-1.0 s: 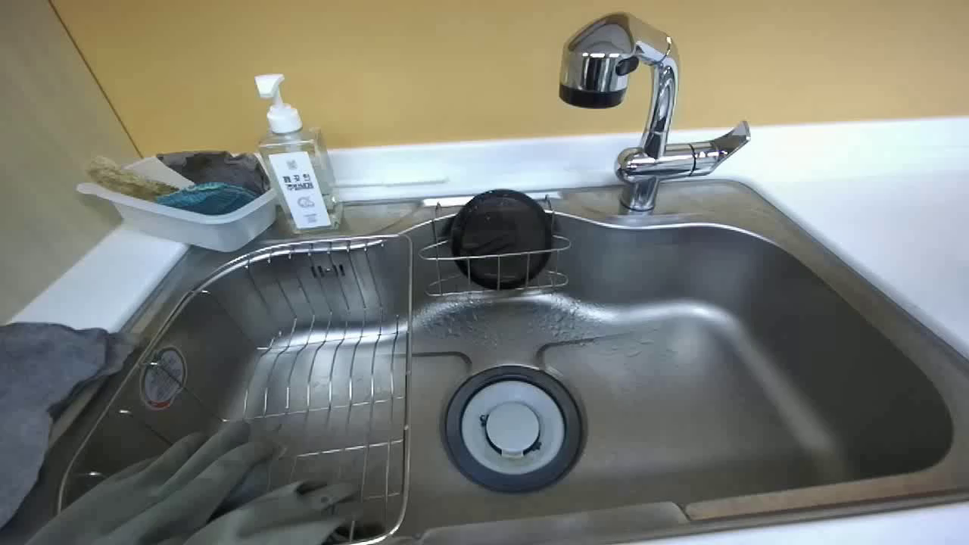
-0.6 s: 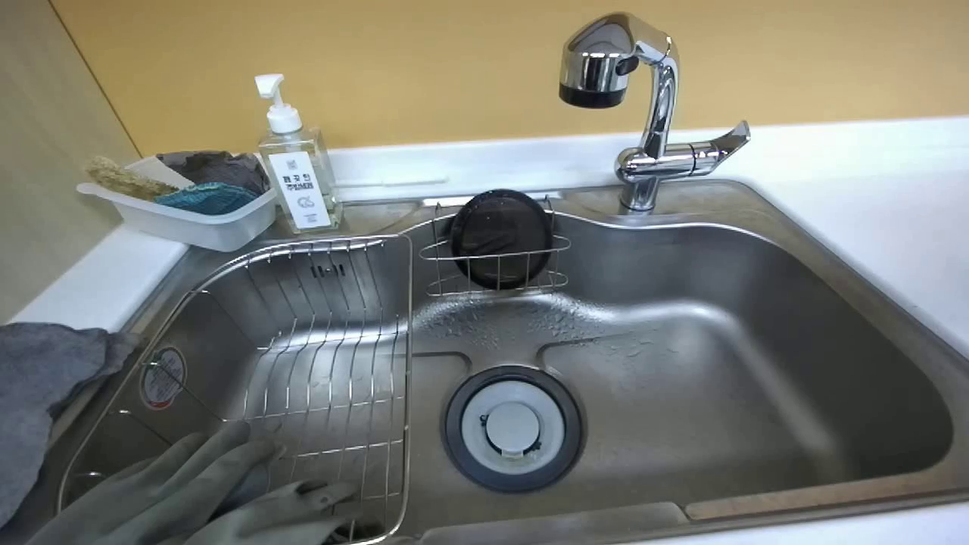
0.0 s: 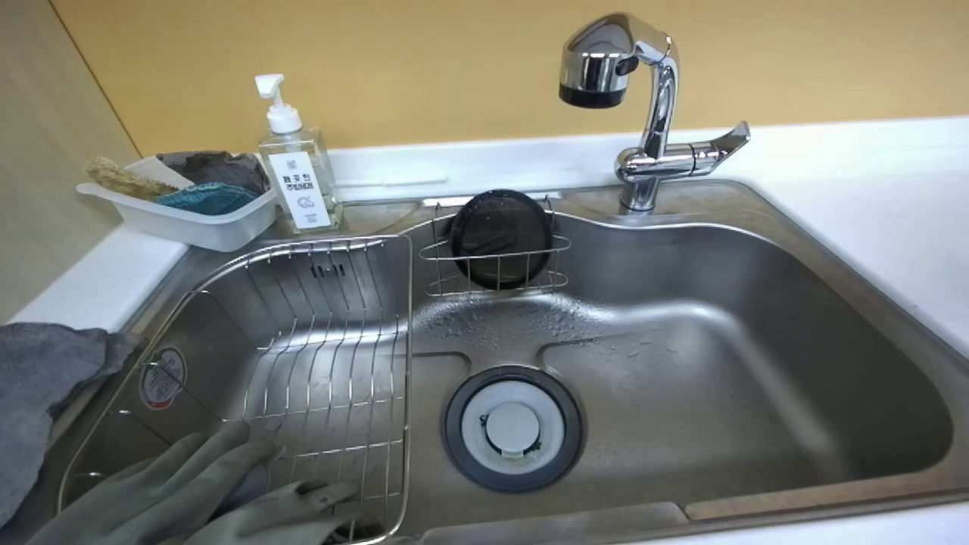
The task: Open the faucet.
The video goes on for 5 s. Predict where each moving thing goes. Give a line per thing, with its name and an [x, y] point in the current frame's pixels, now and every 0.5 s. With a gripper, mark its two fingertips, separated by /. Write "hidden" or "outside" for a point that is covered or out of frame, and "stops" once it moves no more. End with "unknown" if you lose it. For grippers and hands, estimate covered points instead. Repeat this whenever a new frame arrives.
black robot gripper: outside outside [851, 97]/[967, 86] [837, 101]/[958, 94] [780, 112]/[883, 112] [745, 105]/[833, 104] [722, 115]/[801, 115] [718, 129]/[792, 130] [740, 132]/[815, 130] [755, 132]/[833, 133] [771, 122]/[855, 123]

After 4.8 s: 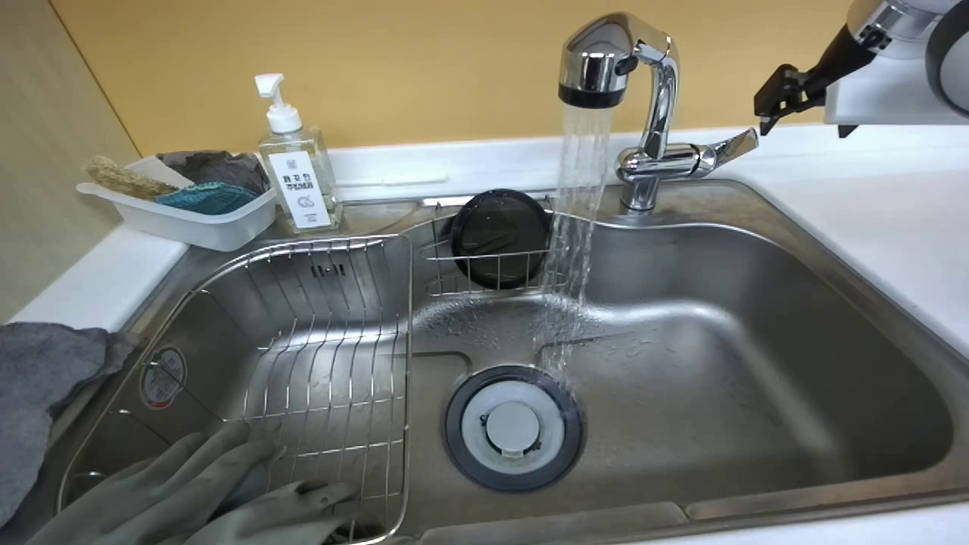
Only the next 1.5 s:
black robot gripper: [763, 132]/[843, 135] [783, 106]/[873, 105] [803, 81]/[903, 76] [822, 58]/[931, 48]

